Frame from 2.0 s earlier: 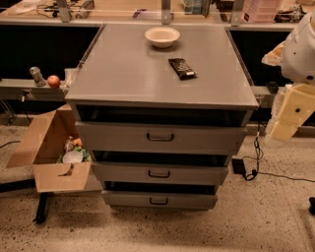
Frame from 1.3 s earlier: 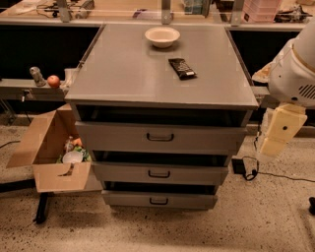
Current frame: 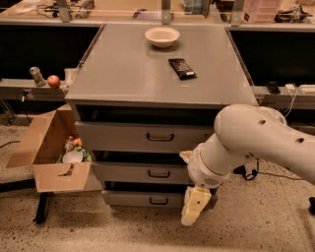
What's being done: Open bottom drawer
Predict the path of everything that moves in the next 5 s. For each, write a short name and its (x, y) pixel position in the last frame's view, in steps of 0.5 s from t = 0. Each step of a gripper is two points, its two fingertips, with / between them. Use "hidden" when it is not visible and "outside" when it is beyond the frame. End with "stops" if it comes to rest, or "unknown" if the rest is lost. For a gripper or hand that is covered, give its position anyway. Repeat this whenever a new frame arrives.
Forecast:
robot gripper with yellow fingers: (181, 154)/(186, 223) (183, 158)/(189, 227) (190, 171)/(197, 236) (195, 183)/(204, 243) (195, 188)/(203, 243) (193, 191)/(199, 242) (192, 194)/(198, 242) (192, 196)/(198, 241) (194, 196)/(199, 239) (195, 195)/(199, 237) (195, 192)/(198, 232)

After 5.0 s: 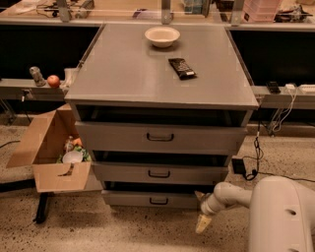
grey drawer with black handle: (159, 196) (159, 196) (159, 196) (159, 197) (159, 197) (159, 202) (159, 205) (159, 205) (159, 206) (159, 207) (159, 210)
robot gripper with yellow fingers: (195, 192)/(198, 232) (195, 190)/(197, 229) (193, 190)/(195, 228) (192, 191)/(193, 225) (191, 192)/(190, 215) (189, 198)/(191, 217) (189, 194)/(194, 232) (190, 195)/(194, 234) (190, 203)/(194, 239) (190, 210)/(193, 241) (189, 218)/(190, 238)

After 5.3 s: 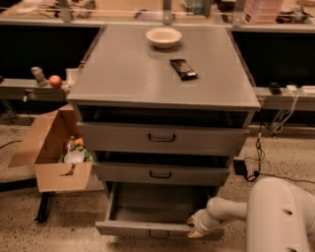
grey drawer with black handle: (159, 212) (159, 212) (158, 213) (158, 213) (158, 213) (158, 215) (158, 215) (158, 215) (158, 215) (158, 217) (158, 220)
robot gripper with yellow fingers: (188, 222)/(188, 236) (186, 224)/(187, 237) (185, 224)/(187, 237) (185, 224)/(186, 238) (185, 226)/(186, 240) (184, 226)/(187, 247) (185, 216)/(193, 250) (185, 217)/(194, 250) (186, 226)/(193, 250) (186, 231)/(189, 250) (186, 237)/(188, 250)

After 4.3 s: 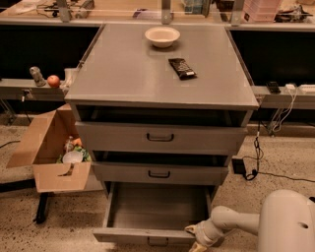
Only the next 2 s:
robot gripper with yellow fingers: (186, 229)/(190, 250) (186, 235)/(188, 250) stops

